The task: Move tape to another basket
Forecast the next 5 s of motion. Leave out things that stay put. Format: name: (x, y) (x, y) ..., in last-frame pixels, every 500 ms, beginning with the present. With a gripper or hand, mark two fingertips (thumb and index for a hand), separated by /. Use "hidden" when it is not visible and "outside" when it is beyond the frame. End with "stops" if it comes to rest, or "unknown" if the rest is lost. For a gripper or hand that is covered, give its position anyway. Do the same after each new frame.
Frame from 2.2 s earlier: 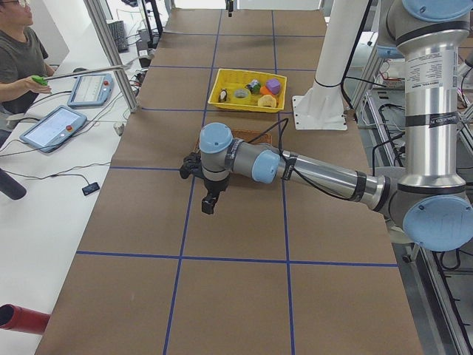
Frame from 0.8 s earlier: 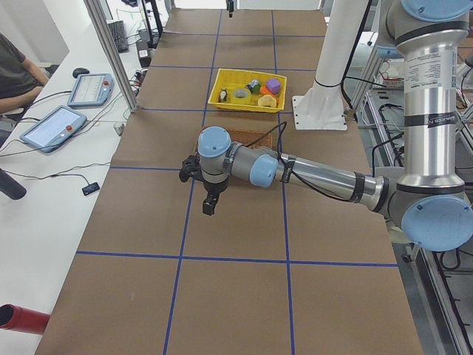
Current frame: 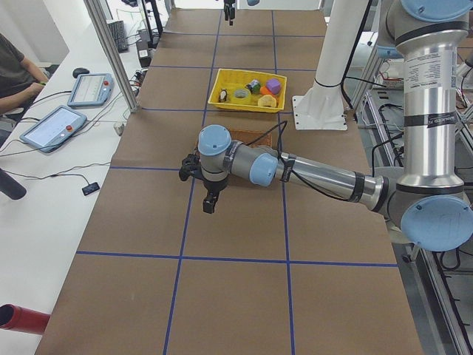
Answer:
yellow tape roll: (241, 96) (241, 96) (241, 96) (241, 96) (241, 96) (241, 95) (236, 86) (235, 78) (236, 72) (238, 67) (240, 64)
reacher stick with green handle: hidden hidden hidden hidden hidden (35, 81) (41, 72) (42, 71) (40, 76) (37, 81) (37, 82)
hand on the left: (39, 84)/(44, 87) (39, 84)/(43, 87) (39, 84)/(43, 87) (39, 84)/(43, 87) (39, 82)/(44, 86) (37, 79)/(43, 85) (33, 77)/(40, 83) (32, 77)/(39, 83) (32, 79)/(40, 85) stops
robot's left gripper: (211, 210)/(220, 189) (212, 214)/(221, 192) (213, 219)/(221, 197) (213, 219)/(221, 197) (213, 219)/(221, 197) (213, 217)/(222, 196) (214, 211)/(222, 189) (215, 172)/(219, 151) (216, 124)/(218, 103) (223, 102)/(222, 81) (233, 79)/(225, 60)
robot's right gripper: (231, 31)/(227, 26) (230, 56)/(228, 52) (234, 80)/(232, 74) (237, 88)/(233, 82) (240, 92)/(235, 86) (239, 92)/(237, 90) (234, 81)/(233, 80) (232, 75)/(232, 75) (236, 72)/(236, 73) (238, 70)/(239, 72) (239, 68)/(239, 70)

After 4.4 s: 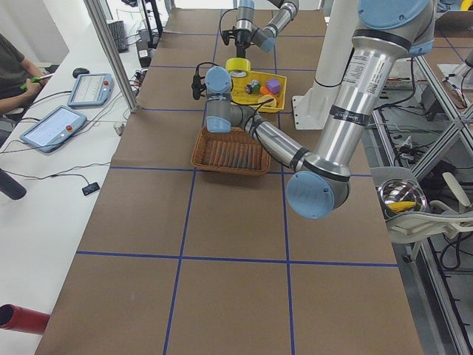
yellow tape roll: (238, 67) (240, 64) (241, 61) (244, 62) (247, 64) (247, 65) (250, 69) (246, 72) hidden hidden (213, 140)
robot's left gripper: (222, 105)/(223, 84) (231, 81)/(223, 62) (240, 71)/(230, 55) (244, 69)/(234, 53) (246, 71)/(237, 57) (247, 70)/(240, 59) (245, 66)/(242, 61) (244, 65)/(242, 62) (228, 82)/(227, 78) (216, 119)/(215, 115) (213, 129)/(213, 125)
robot's right gripper: (238, 71)/(239, 73) (238, 68)/(239, 70) (241, 67)/(242, 70) (246, 72)/(248, 75) (247, 73)/(248, 76) (246, 75)/(248, 78) (245, 71)/(249, 80) (242, 63)/(247, 77) (238, 55)/(239, 66) (233, 45)/(232, 51) (226, 35)/(224, 35)

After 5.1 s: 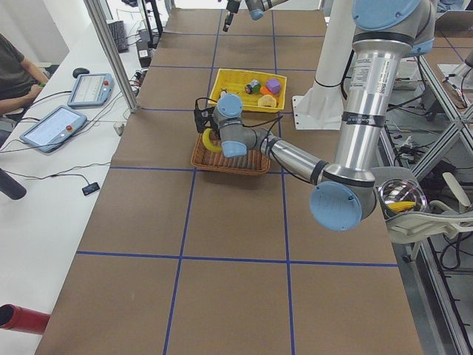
yellow tape roll: (213, 140) (220, 144) (227, 148) (228, 150) (227, 152) (227, 152) (227, 152) (227, 152) (227, 152) (227, 152) hidden
reacher stick with green handle: hidden hidden (41, 82) (41, 82) (42, 81) (47, 73) (51, 64) (49, 67) (44, 76) (38, 80) (38, 55)
hand on the left: (38, 85)/(42, 89) (38, 84)/(43, 88) (38, 82)/(43, 87) (38, 82)/(44, 87) (38, 82)/(44, 86) (36, 80)/(43, 85) (35, 79)/(42, 84) (35, 79)/(43, 84) (36, 80)/(43, 85) (36, 81)/(43, 85) (31, 77)/(39, 83)
robot's left gripper: (216, 131)/(215, 126) (230, 137)/(229, 133) (227, 140)/(226, 137) (227, 147)/(226, 144) (227, 142)/(225, 130) (217, 138)/(220, 123) (188, 179)/(199, 162) (177, 216)/(191, 195) (178, 214)/(191, 193) (179, 211)/(191, 189) (178, 204)/(191, 183)
robot's right gripper: (225, 32)/(223, 32) (223, 28)/(221, 23) (227, 27)/(224, 21) (229, 27)/(226, 21) (229, 27)/(226, 21) (228, 27)/(225, 21) (225, 26)/(223, 20) (226, 21)/(224, 16) (227, 17)/(224, 11) (225, 17)/(222, 12) (220, 19)/(218, 14)

